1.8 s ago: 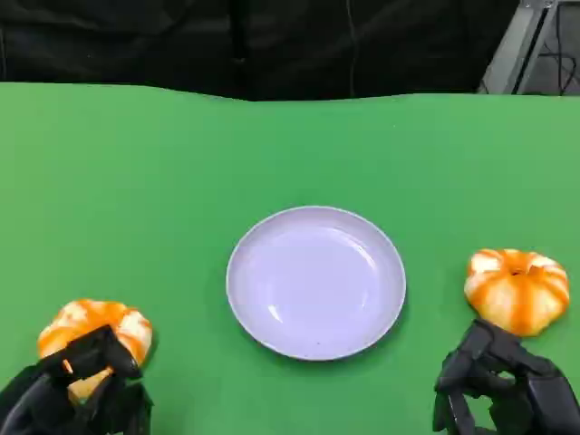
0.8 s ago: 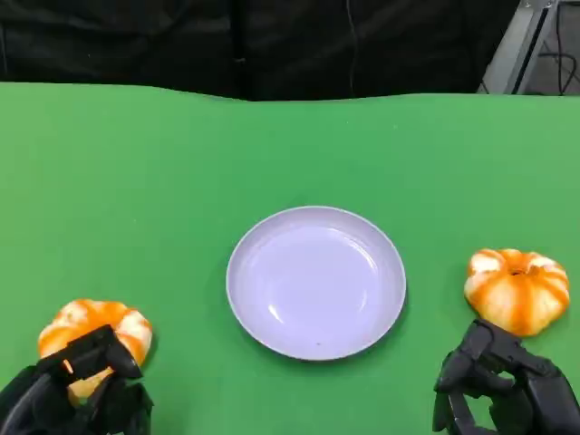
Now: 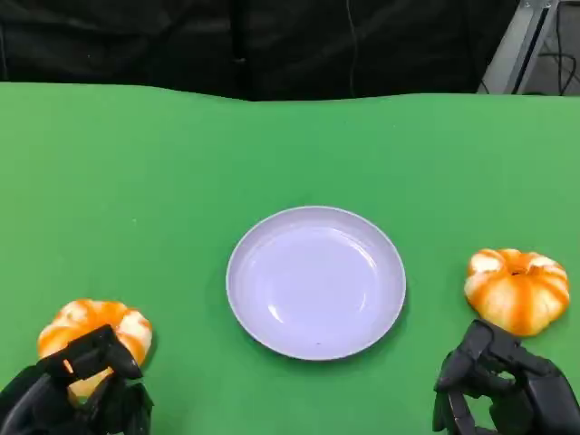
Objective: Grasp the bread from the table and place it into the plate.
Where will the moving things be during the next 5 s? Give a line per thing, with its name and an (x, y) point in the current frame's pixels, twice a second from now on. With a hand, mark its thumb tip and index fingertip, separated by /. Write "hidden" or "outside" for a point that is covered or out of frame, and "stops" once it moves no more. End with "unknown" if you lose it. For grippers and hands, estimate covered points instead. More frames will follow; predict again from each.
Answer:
orange-striped ring bread: (95, 348) (95, 346) (29, 275) (36, 295) (42, 311) stops
left robot hand: (148, 406)/(138, 373) (160, 419)/(160, 361) (107, 407)/(107, 287) (107, 409)/(110, 287) (108, 411)/(112, 287) (108, 410)/(112, 287) (106, 405)/(108, 281) (99, 388)/(93, 266) (90, 381)/(81, 270) (82, 375)/(68, 274) (77, 371)/(62, 275)

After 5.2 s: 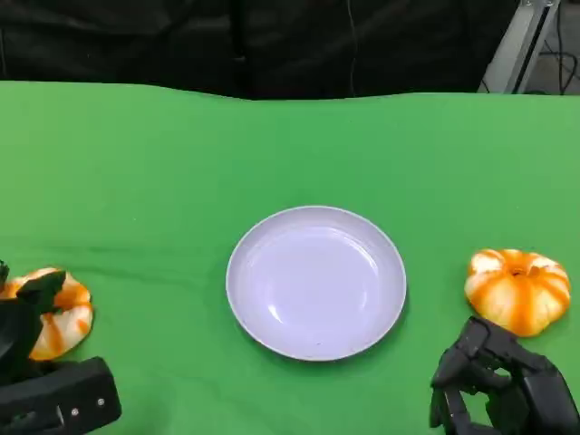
orange-striped ring bread: (42, 314) (42, 314) (42, 314) (43, 314) (45, 313) (48, 311) (53, 308) (55, 304) (57, 301) (68, 282) (115, 228)
left robot hand: (77, 370)/(63, 274) (72, 361)/(62, 268) (60, 328)/(47, 232) (42, 334)/(24, 242) (34, 335)/(12, 252) (41, 330)/(18, 262) (47, 324)/(28, 263) (53, 316)/(41, 257) (55, 311)/(51, 260) (67, 290)/(65, 245) (119, 237)/(120, 190)

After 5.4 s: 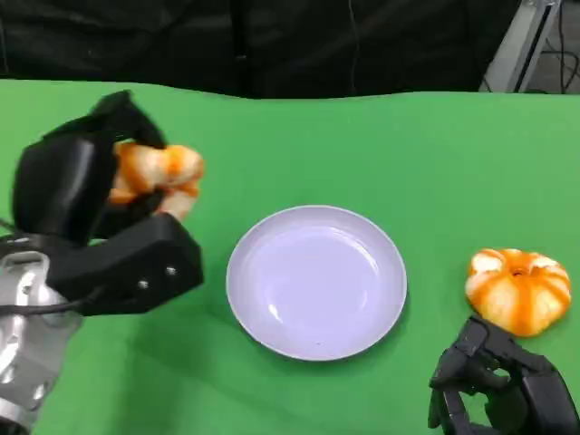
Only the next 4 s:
orange-striped ring bread: (152, 185) (254, 206) (311, 237) (314, 254) (307, 261) (301, 259) (293, 258) stops
left robot hand: (160, 195)/(163, 147) (259, 219)/(269, 171) (313, 252)/(329, 206) (311, 268)/(334, 209) (302, 273)/(323, 194) (297, 270)/(302, 166) (283, 263)/(281, 148) (216, 306)/(210, 230) (150, 383)/(123, 342)

